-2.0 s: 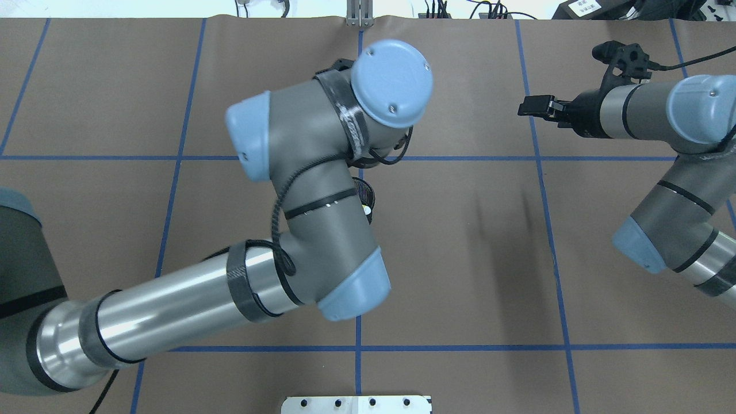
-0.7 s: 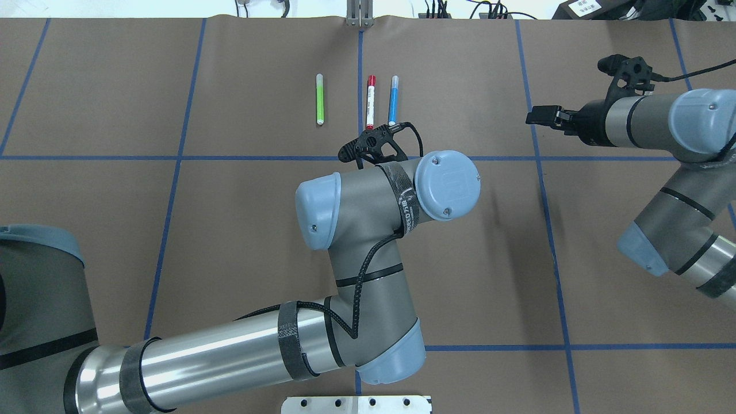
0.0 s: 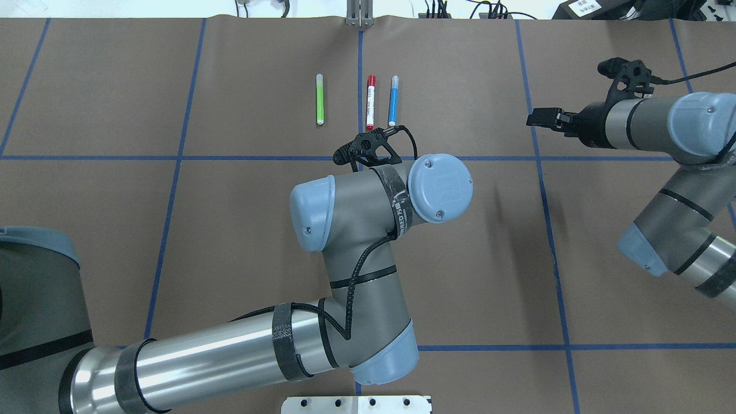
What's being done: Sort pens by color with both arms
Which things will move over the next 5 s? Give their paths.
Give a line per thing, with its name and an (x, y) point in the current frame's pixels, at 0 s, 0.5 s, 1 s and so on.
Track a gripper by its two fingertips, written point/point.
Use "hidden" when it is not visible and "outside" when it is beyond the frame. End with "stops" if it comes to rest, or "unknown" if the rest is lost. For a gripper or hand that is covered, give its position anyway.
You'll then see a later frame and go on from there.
robot's left gripper: (343, 209)/(367, 195) (345, 208)/(367, 196) (347, 212)/(368, 200) (351, 215)/(370, 204) (357, 211)/(364, 207) (362, 196)/(370, 191) (319, 120)/(328, 114) (285, 64)/(291, 59) (263, 58)/(269, 54) (273, 70)/(278, 65) (276, 78)/(282, 73)

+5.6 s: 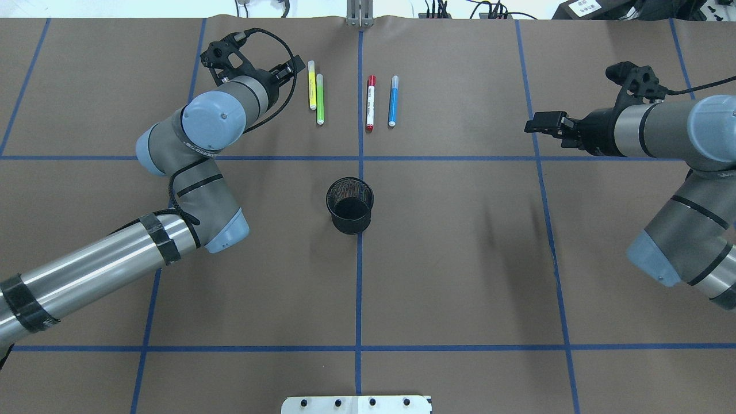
robot's left gripper: (264, 84)/(295, 64) (227, 94)/(264, 82) (130, 105)/(172, 108) outside/(44, 106) outside outside outside outside outside outside outside
robot's right gripper: (527, 127)/(561, 141) (539, 116)/(573, 131) (592, 103)/(628, 113) (678, 94)/(719, 94) outside outside outside outside outside outside outside

